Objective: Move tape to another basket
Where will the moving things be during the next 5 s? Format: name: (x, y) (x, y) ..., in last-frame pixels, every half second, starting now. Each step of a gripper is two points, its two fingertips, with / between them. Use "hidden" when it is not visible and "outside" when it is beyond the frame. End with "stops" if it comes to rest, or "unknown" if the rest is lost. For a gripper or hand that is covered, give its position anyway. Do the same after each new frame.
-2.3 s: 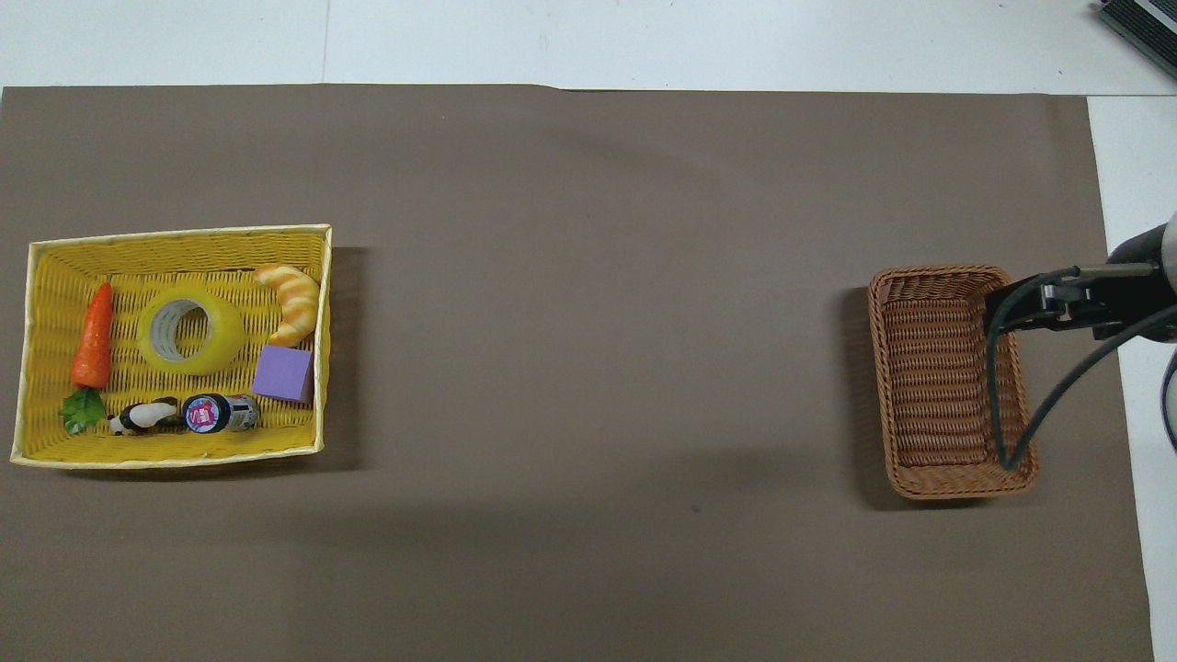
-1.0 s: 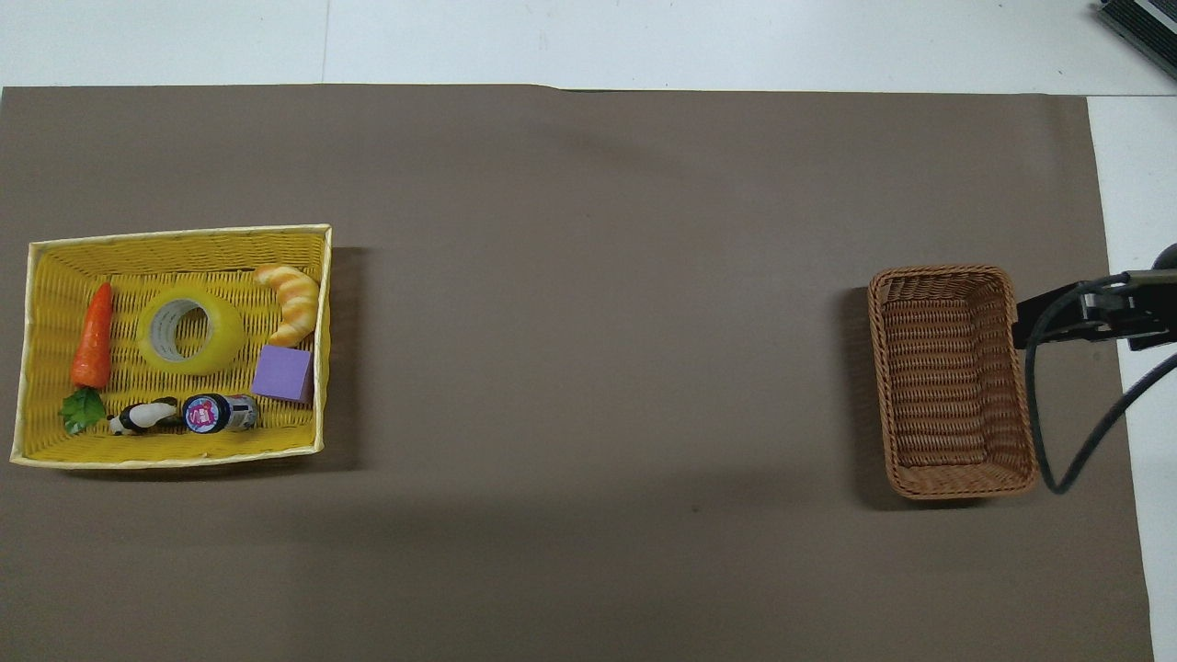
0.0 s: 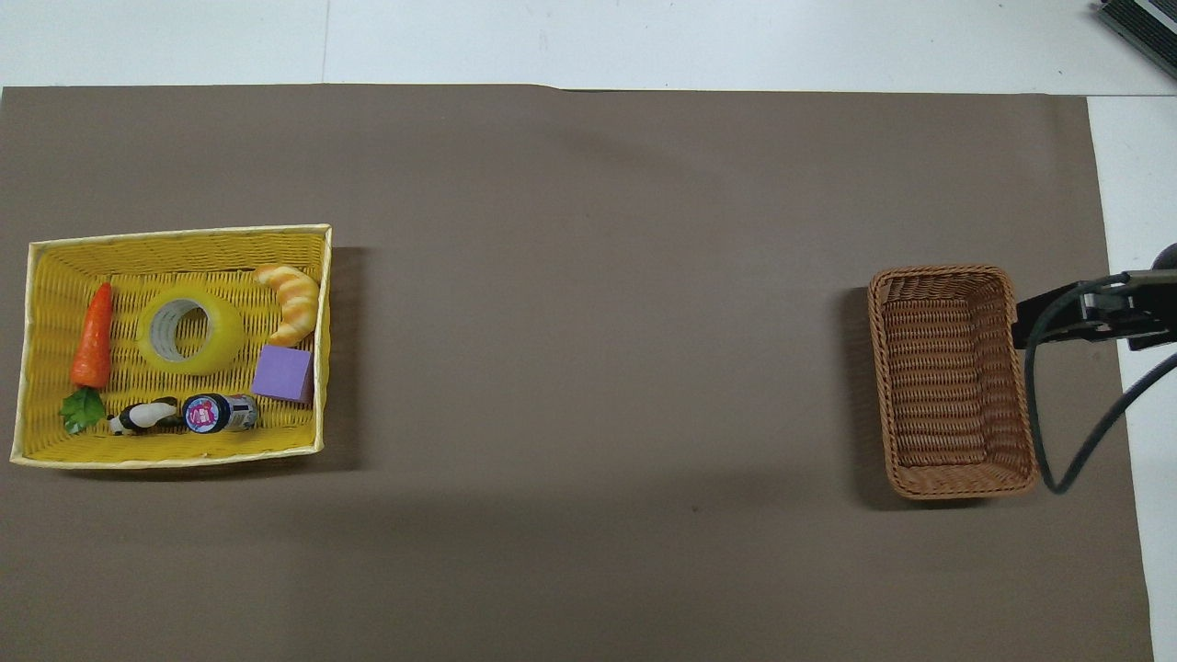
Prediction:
yellow tape roll: (191, 331) (191, 331) (191, 331) (191, 331) (191, 331) (191, 331) (191, 337) (189, 336) (196, 308) (312, 313) (384, 318)
left gripper: outside outside outside (79, 312)/(93, 323) (124, 324)/(134, 332) (158, 327)/(167, 333) (159, 331)/(167, 337) (157, 329)/(165, 335) (163, 302)/(172, 307) (282, 304)/(287, 310) (352, 310)/(358, 316)
right gripper: (1019, 318)/(1012, 335) (1019, 318)/(1012, 335) (1014, 315)/(1007, 331) (991, 322)/(984, 338) (918, 344)/(908, 357) (848, 353)/(831, 368) (724, 359)/(709, 372) (609, 364)/(596, 375) (601, 366)/(588, 375) stops

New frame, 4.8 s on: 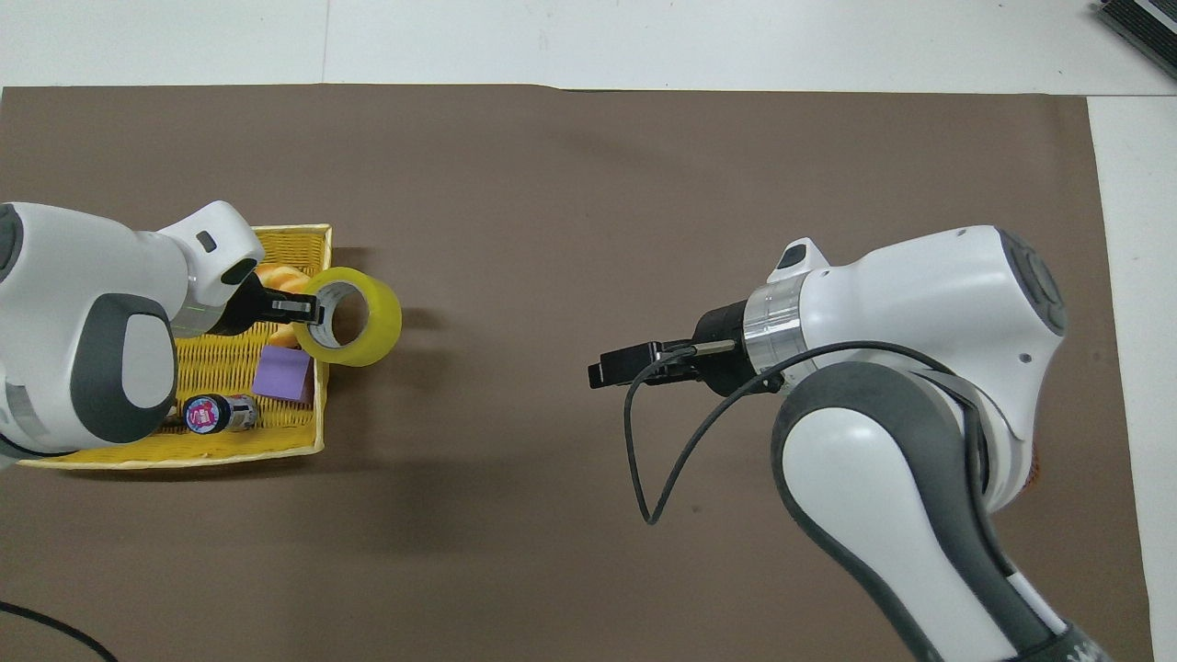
yellow tape roll: (348, 316) (436, 320) (511, 356) (557, 377) (575, 388) (573, 388) (570, 386) (570, 388) (593, 387) (730, 349) (883, 314)
left gripper: (316, 309)/(322, 314) (403, 313)/(410, 318) (479, 352)/(487, 357) (527, 378)/(533, 381) (548, 389)/(551, 393) (544, 388)/(550, 393) (537, 382)/(548, 386) (538, 359)/(547, 363) (468, 340)/(480, 343) (230, 297)/(242, 298) (101, 262)/(114, 266)
right gripper: (601, 366)/(588, 375) (591, 373)/(579, 382) (557, 370)/(547, 377) (554, 370)/(547, 378) (551, 375)/(547, 383) (555, 376)/(550, 383) (554, 377)/(550, 383) (554, 380)/(548, 385) (572, 381)/(569, 386) (712, 346)/(716, 352) (864, 316)/(868, 323)

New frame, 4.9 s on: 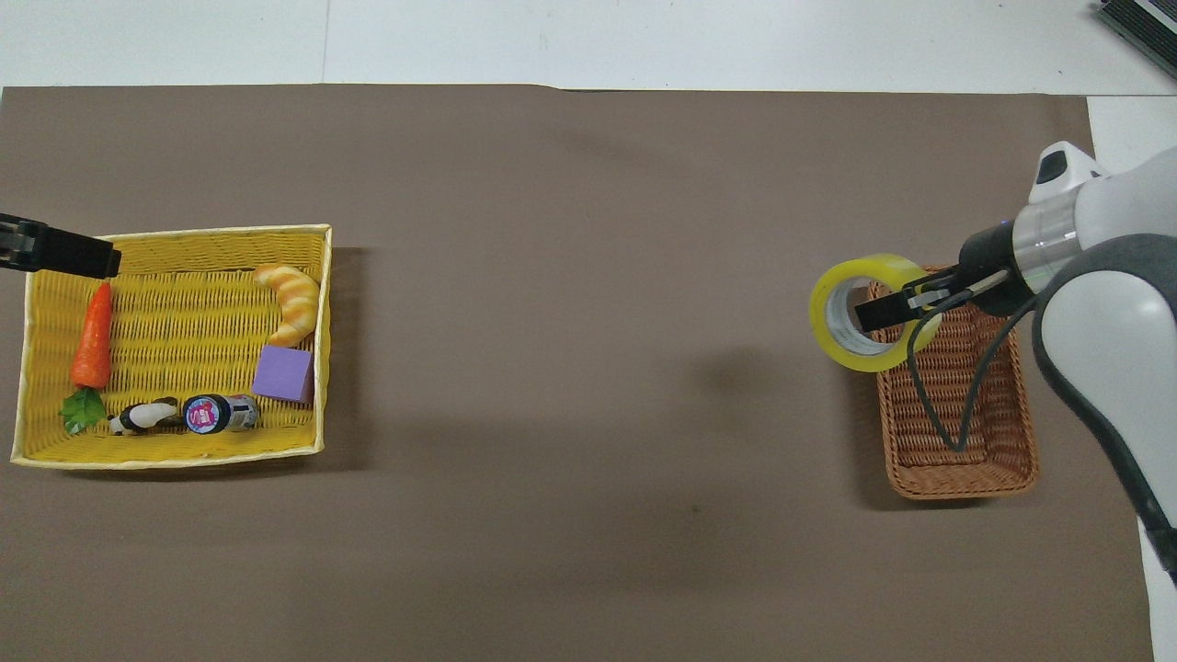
yellow tape roll: (875, 313) (939, 323) (957, 351) (957, 372) (962, 382) (975, 379) stops
left gripper: (109, 259)/(121, 263) (47, 285)/(64, 290) (35, 288)/(53, 294) stops
right gripper: (857, 314)/(861, 322) (917, 325)/(918, 331) (933, 350)/(932, 356) (937, 368)/(934, 374) (947, 372)/(944, 382) (974, 350)/(969, 362) (980, 329)/(973, 342) (1030, 302)/(1023, 317) (1050, 313)/(1041, 331) stops

